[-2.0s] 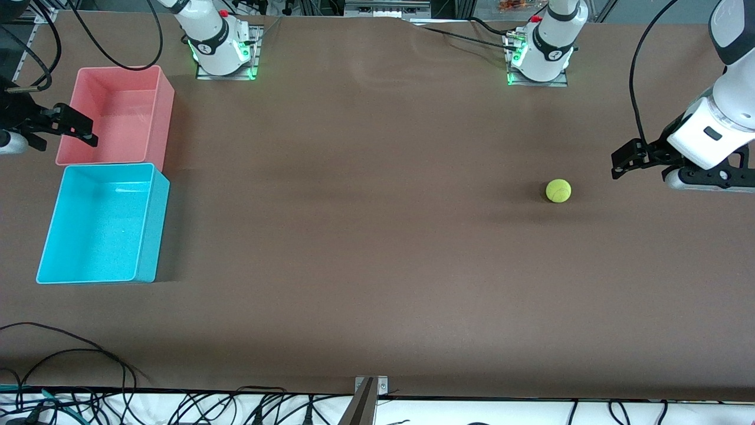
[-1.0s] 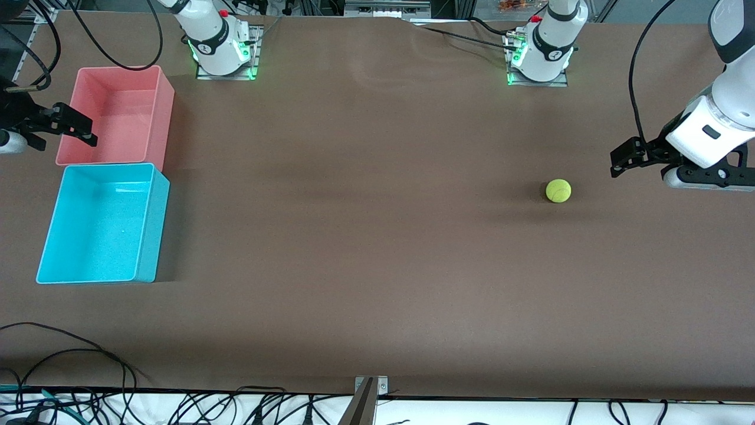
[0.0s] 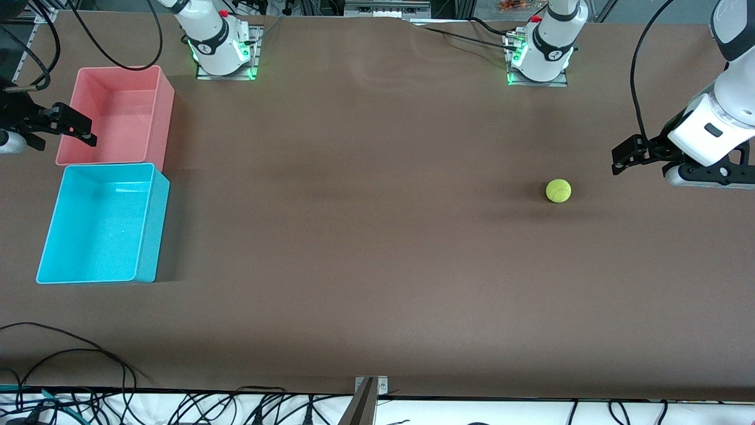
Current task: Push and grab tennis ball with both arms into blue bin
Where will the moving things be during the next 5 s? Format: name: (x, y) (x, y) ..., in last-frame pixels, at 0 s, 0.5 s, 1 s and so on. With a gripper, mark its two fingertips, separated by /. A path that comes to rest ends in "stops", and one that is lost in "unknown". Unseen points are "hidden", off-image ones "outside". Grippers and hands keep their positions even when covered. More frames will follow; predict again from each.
robot's left gripper: (617, 171)/(661, 173) (616, 170)/(661, 172) (616, 170)/(661, 172) (617, 170)/(662, 172) (617, 167)/(661, 169) (618, 166)/(656, 167) (623, 167)/(645, 169) (616, 163)/(659, 168) (625, 182)/(639, 188) (632, 194)/(632, 194) (614, 190)/(614, 190)

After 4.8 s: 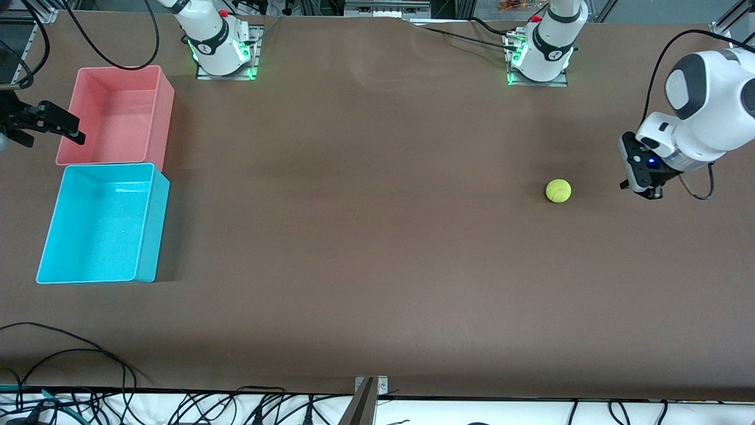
yellow tennis ball: (558, 190) (558, 190) (558, 190) (558, 190) (558, 190) (558, 190) (508, 195) (444, 201) (372, 209) (311, 216) (259, 222)
robot's left gripper: (622, 190)/(622, 191) (604, 193)/(604, 193) (593, 199)/(593, 200) (583, 197)/(583, 197) (579, 194)/(579, 195) (579, 195)/(579, 195) (533, 197)/(533, 197) (494, 190)/(494, 191) (545, 203)/(545, 203) (608, 217)/(608, 217) (625, 228)/(626, 228)
robot's right gripper: (34, 143)/(81, 140) (34, 143)/(81, 140) (34, 143)/(81, 140) (34, 143)/(81, 140) (34, 143)/(81, 140) (37, 144)/(84, 141) (37, 144)/(84, 141) (37, 144)/(85, 141) (42, 146)/(89, 143) (94, 170)/(138, 162) (163, 209)/(202, 197)

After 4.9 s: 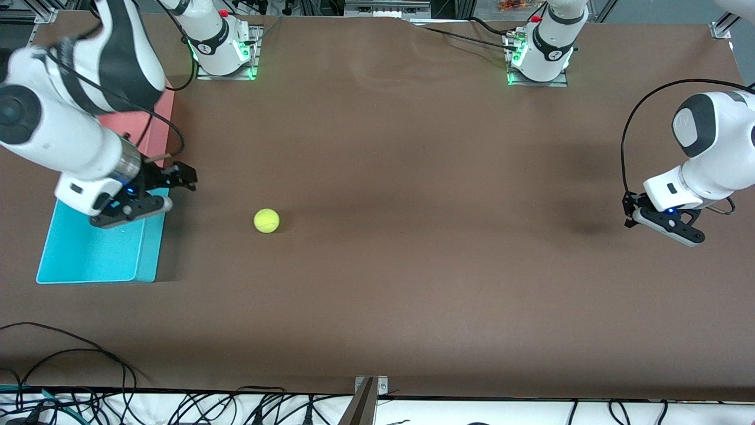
yellow tennis ball: (267, 221) (237, 224) (208, 227) (179, 230) hidden hidden hidden hidden hidden (183, 228) (145, 210)
robot's left gripper: (626, 225)/(626, 225) (610, 228)/(612, 229) (579, 209)/(594, 210) (597, 188)/(640, 188) (612, 183)/(654, 181) (644, 180)/(686, 176) (646, 172)/(689, 169) stops
robot's right gripper: (150, 198)/(190, 187) (182, 222)/(219, 210) (185, 223)/(221, 211) (172, 231)/(208, 219) (166, 243)/(200, 231) (167, 253)/(199, 239) (163, 248)/(194, 232) (164, 236)/(194, 222) (168, 234)/(189, 223) (166, 233)/(189, 223) (137, 216)/(162, 208)

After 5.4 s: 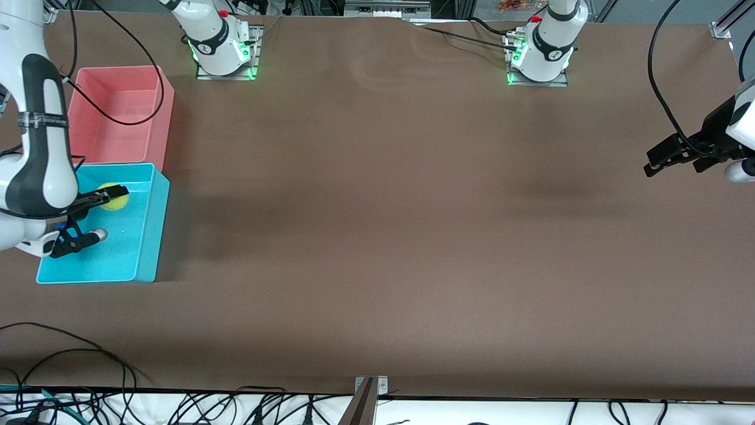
yellow tennis ball: (113, 196) (122, 193) (130, 190) (145, 191) stops
robot's right gripper: (105, 198)/(125, 190) (118, 195)/(133, 187) (124, 191)/(137, 184) (119, 194)/(137, 184) (113, 201)/(133, 189) (97, 202)/(122, 190) (82, 202)/(116, 190) (56, 199)/(96, 196) (24, 182)/(70, 183) (26, 160)/(72, 161) (27, 152)/(74, 154)

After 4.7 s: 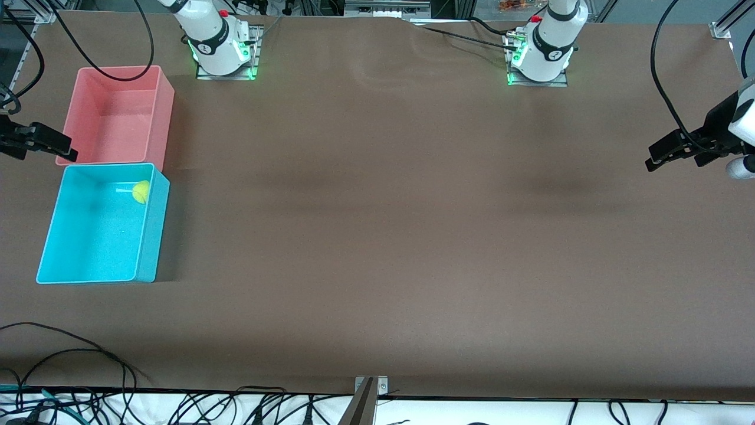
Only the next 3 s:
robot's right gripper: (26, 155)/(74, 157) (37, 153)/(83, 155) (46, 149)/(91, 153) stops

